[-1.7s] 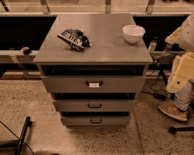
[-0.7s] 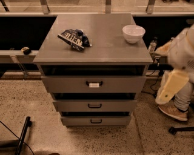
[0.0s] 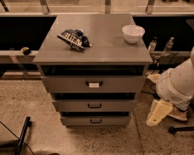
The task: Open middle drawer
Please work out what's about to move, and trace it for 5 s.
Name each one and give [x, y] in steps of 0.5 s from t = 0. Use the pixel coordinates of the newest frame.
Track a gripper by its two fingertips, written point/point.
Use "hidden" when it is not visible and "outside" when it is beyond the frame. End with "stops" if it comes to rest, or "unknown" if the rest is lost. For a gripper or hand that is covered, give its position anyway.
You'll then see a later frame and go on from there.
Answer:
robot gripper: [147, 77]/[149, 124] [144, 81]/[144, 127] [138, 88]/[139, 132] [132, 97]/[133, 139] [126, 99]/[127, 138] [122, 98]/[122, 133] [117, 97]/[117, 128] [111, 96]/[109, 124] [109, 96]/[107, 119] [108, 97]/[106, 114] [108, 100]/[106, 111]

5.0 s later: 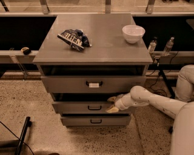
grey middle drawer with black handle: [95, 104] [95, 107] [95, 108] [95, 108] [95, 108] [95, 108] [95, 108] [95, 108] [95, 109] [95, 114] [95, 117]
robot gripper: [108, 100]/[106, 111] [106, 104]/[105, 115] [105, 113]/[105, 126] [105, 119]/[106, 139] [107, 114]/[109, 142] [108, 106]/[110, 137] [107, 104]/[109, 132] [105, 105]/[106, 128] [104, 109]/[105, 124] [105, 119]/[105, 127] [106, 117]/[107, 127]

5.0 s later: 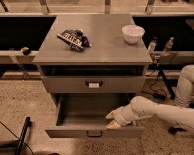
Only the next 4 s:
grey middle drawer with black handle: [95, 117] [95, 117] [95, 117] [95, 117] [95, 117] [95, 119] [95, 122] [95, 124] [95, 124]
robot gripper: [106, 117]/[107, 127] [107, 112]/[108, 123] [105, 112]/[106, 121] [101, 116]/[102, 120] [100, 123]/[101, 124] [101, 126]/[102, 128] [102, 130]/[103, 132] [102, 131]/[103, 134] [100, 129]/[101, 131]

